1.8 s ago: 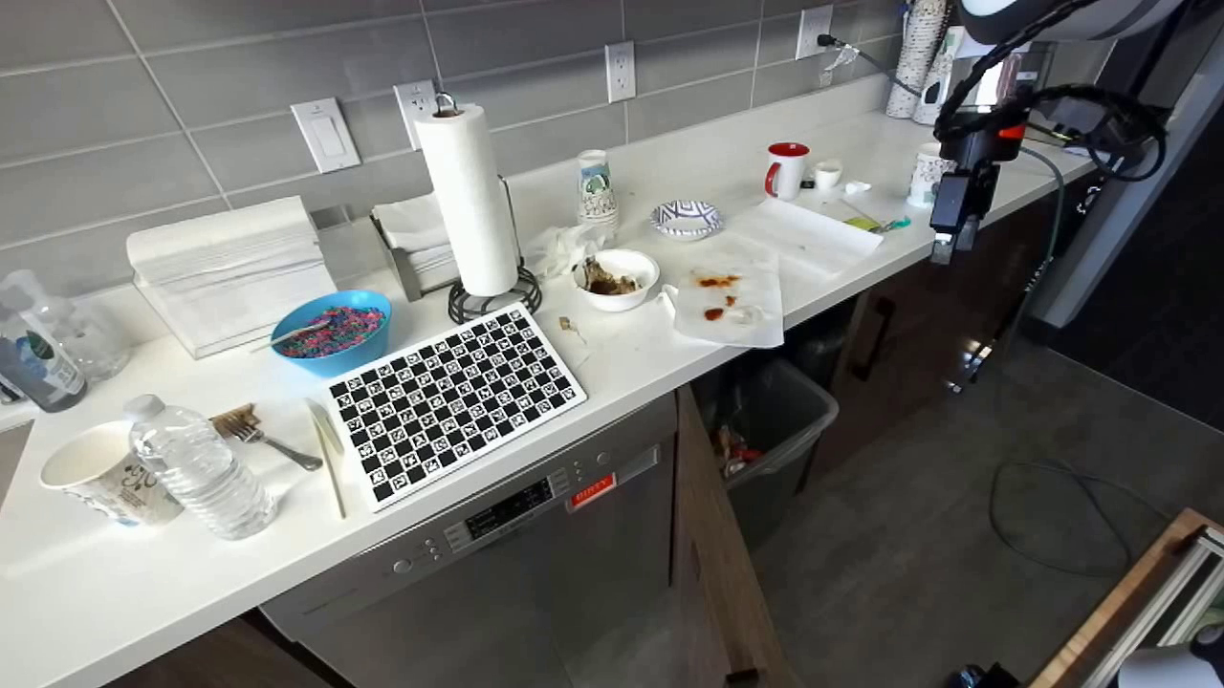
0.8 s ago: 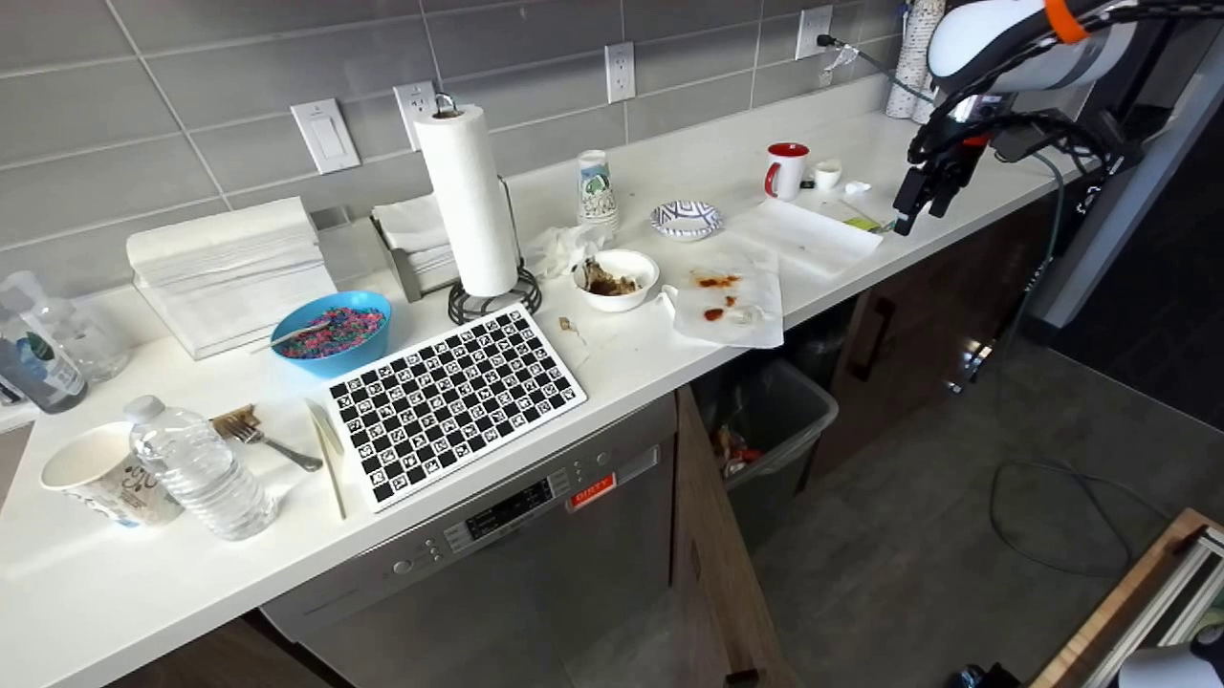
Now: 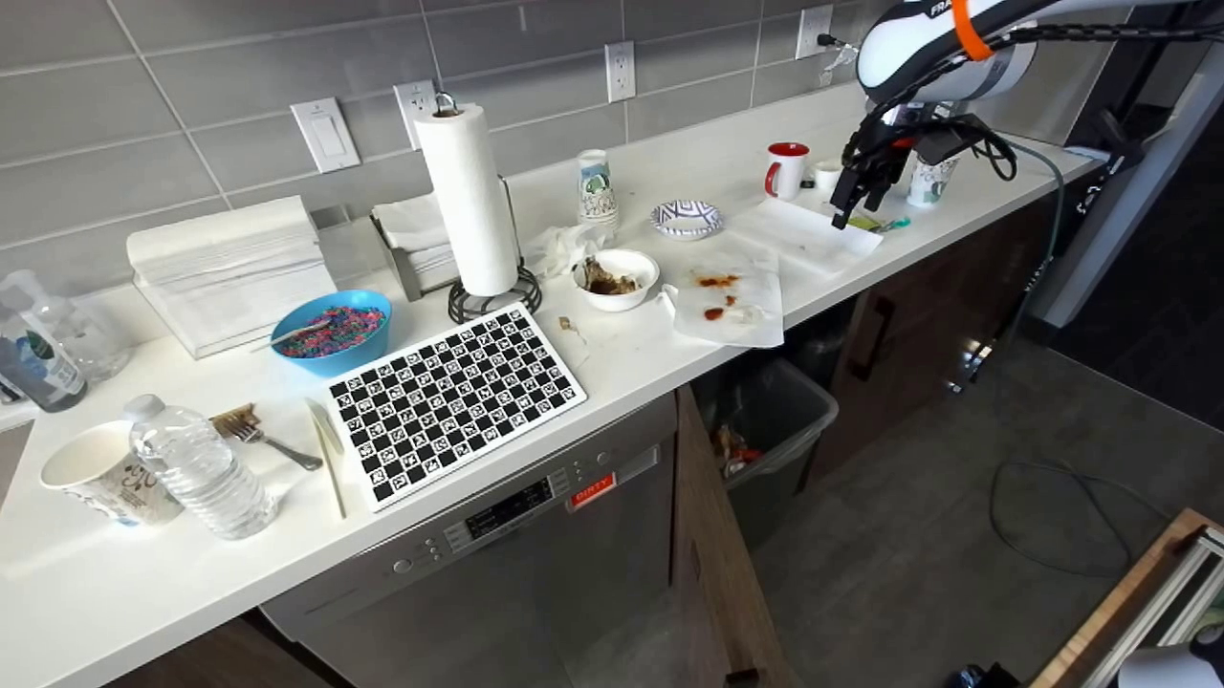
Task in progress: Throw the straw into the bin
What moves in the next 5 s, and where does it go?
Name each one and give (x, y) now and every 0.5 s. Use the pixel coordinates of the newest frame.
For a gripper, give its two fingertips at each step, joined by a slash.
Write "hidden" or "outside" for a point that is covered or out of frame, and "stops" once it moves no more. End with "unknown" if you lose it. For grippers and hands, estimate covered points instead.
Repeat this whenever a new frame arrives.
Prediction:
thin beige straw: (857, 210) (857, 210) (857, 210) (857, 210) (857, 210) (857, 210) (857, 210) (856, 210) (840, 212) (840, 202) (849, 172)
gripper: (868, 211)/(839, 228) (898, 188)/(856, 203) (903, 186)/(860, 198) (884, 193)/(843, 204) (881, 194)/(840, 203) (884, 199)/(843, 207) (883, 205)/(844, 212) (869, 212)/(853, 215) (861, 214)/(860, 214) (867, 205)/(865, 205) (872, 171)/(871, 171)

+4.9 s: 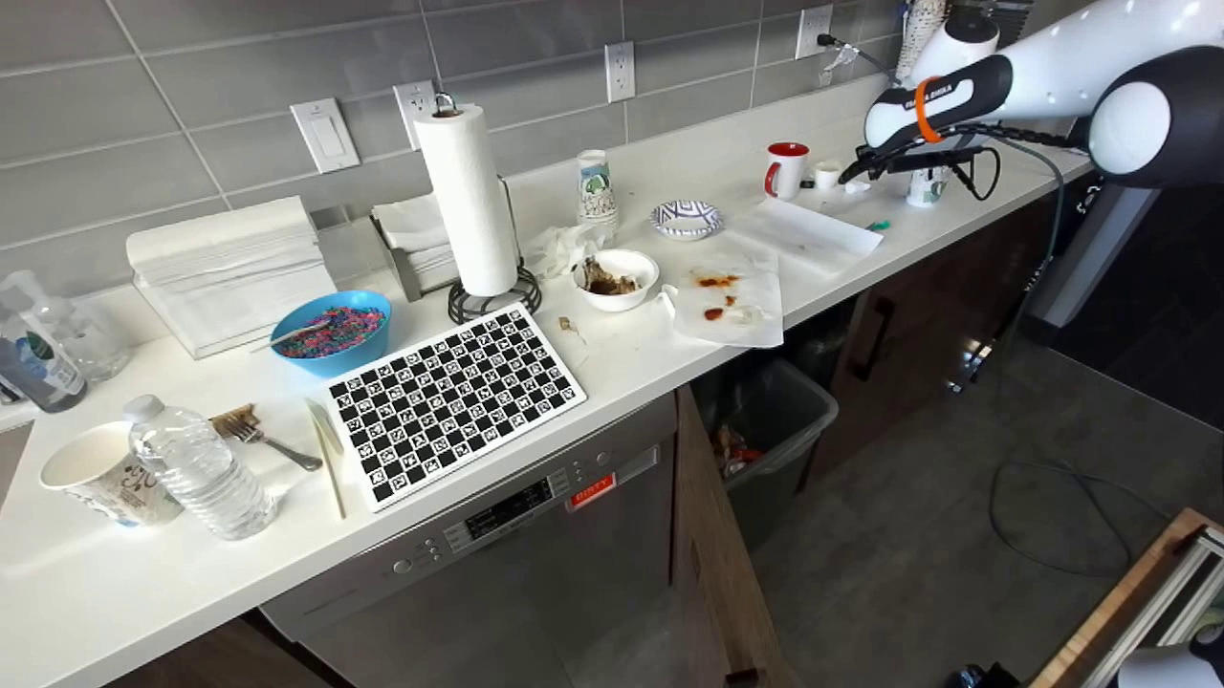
thin beige straw: (843, 180) (871, 162) (923, 195) (951, 239) (961, 268) (952, 288) (928, 358) (905, 402) (853, 399) (836, 386) (838, 389)
gripper: (871, 177)/(870, 178) (888, 176)/(886, 176) (922, 194)/(921, 195) (952, 238)/(952, 239) (970, 267)/(970, 267) (965, 284)/(964, 285) (940, 357)/(940, 358) (914, 401)/(914, 402) (856, 397)/(856, 397) (843, 386)/(843, 386) (845, 391)/(844, 391)

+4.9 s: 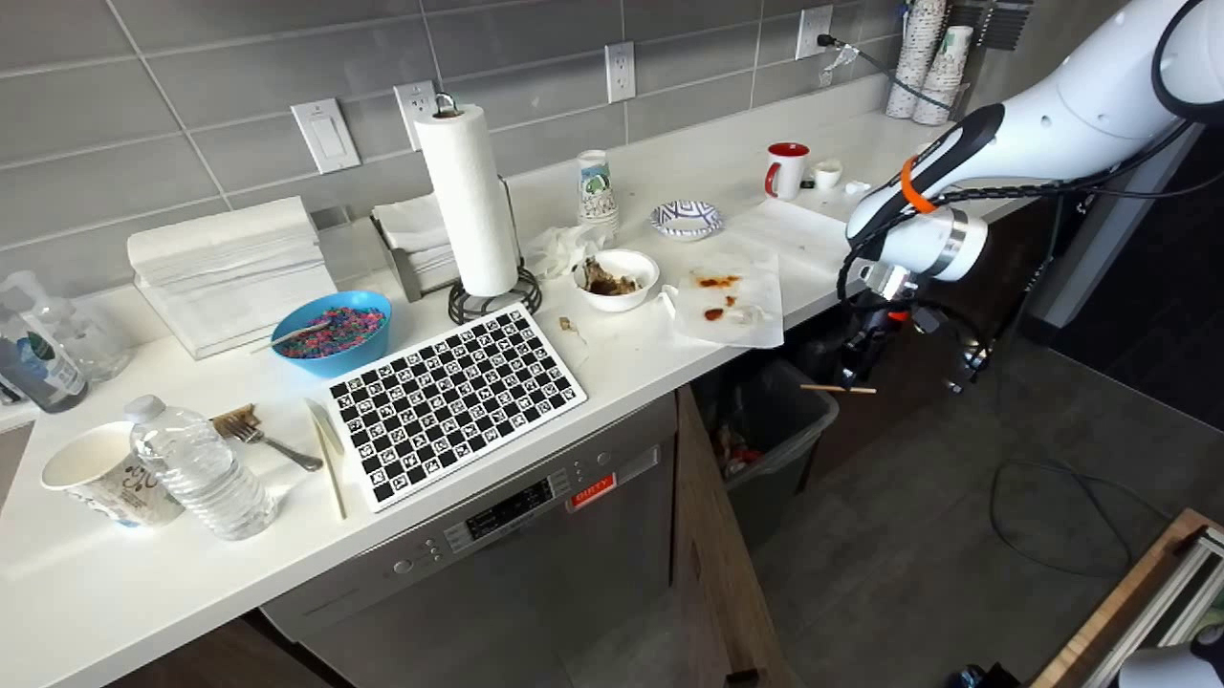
thin beige straw: (838, 388) (838, 399) (826, 386) (809, 388) (794, 389) (783, 383) (777, 378) hidden hidden hidden hidden
gripper: (845, 389)/(844, 389) (842, 403)/(841, 403) (830, 390)/(829, 389) (814, 395)/(814, 395) (796, 396)/(796, 395) (786, 389)/(786, 388) (776, 384)/(776, 383) (781, 386)/(772, 370) (799, 395)/(783, 364) (823, 416)/(807, 383) (881, 447)/(853, 417)

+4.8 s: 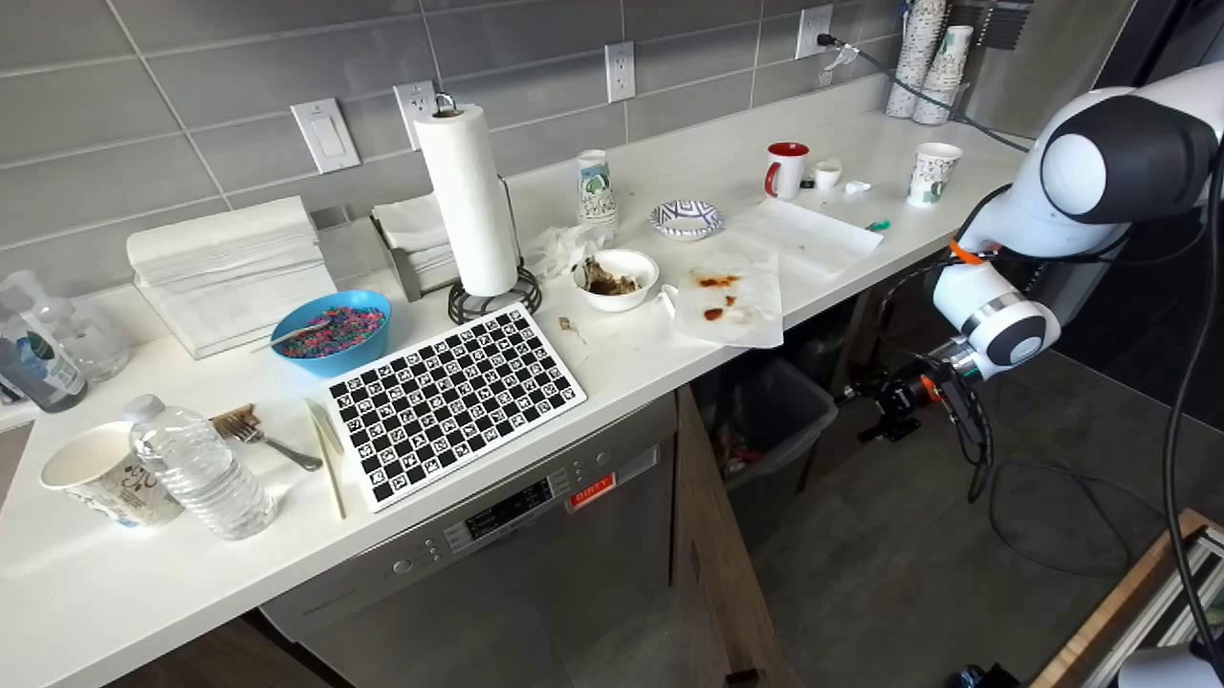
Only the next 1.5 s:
gripper: (857, 441)/(835, 408) (907, 434)/(872, 413) (944, 389)/(907, 391) (970, 314)/(937, 338)

